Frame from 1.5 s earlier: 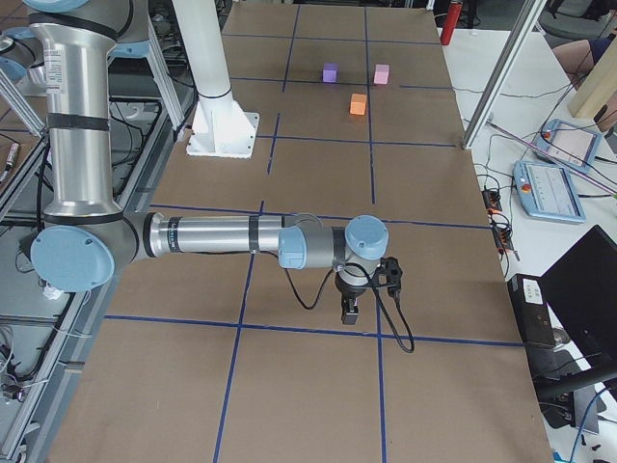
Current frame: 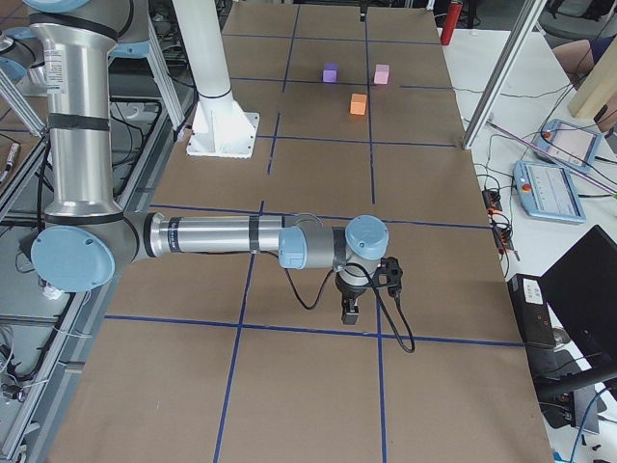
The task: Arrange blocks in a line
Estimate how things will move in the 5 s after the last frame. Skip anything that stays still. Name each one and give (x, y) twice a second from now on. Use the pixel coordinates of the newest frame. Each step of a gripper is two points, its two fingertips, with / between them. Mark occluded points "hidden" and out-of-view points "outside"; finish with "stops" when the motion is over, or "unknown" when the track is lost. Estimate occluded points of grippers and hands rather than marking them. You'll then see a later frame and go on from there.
orange block: (358, 104) (358, 104) (358, 104) (358, 104) (358, 104) (358, 104) (358, 104) (358, 104) (361, 94) (369, 73) (369, 64)
right gripper: (362, 21)/(363, 15) (361, 46)/(362, 40) (359, 71)/(360, 64) (358, 90)/(358, 83) (357, 97)/(358, 91) (357, 103)/(358, 96) (357, 107)/(358, 100) (357, 110)/(358, 103) (360, 100)/(361, 93) (367, 78)/(368, 72) (366, 69)/(368, 62)

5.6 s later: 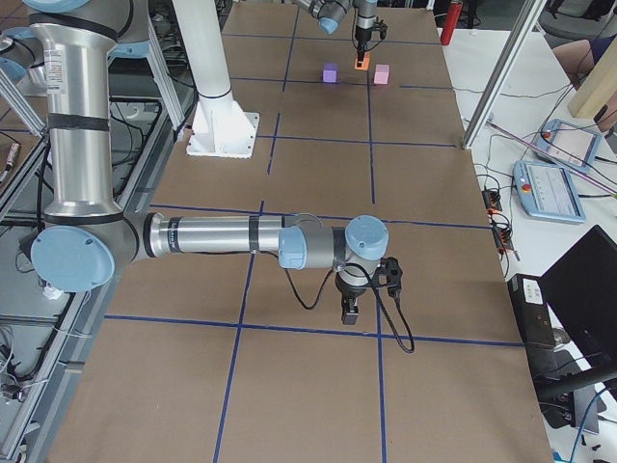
orange block: (362, 61) (360, 66) (358, 70) stops
right gripper: (360, 66)/(362, 60) (358, 70)/(360, 64) (356, 74)/(358, 69) (354, 77)/(356, 71) (354, 78)/(356, 72) (355, 73)/(357, 67) (357, 67)/(359, 62) (359, 58)/(360, 53) (362, 40)/(363, 35) (364, 22)/(366, 17) (366, 10)/(367, 5)

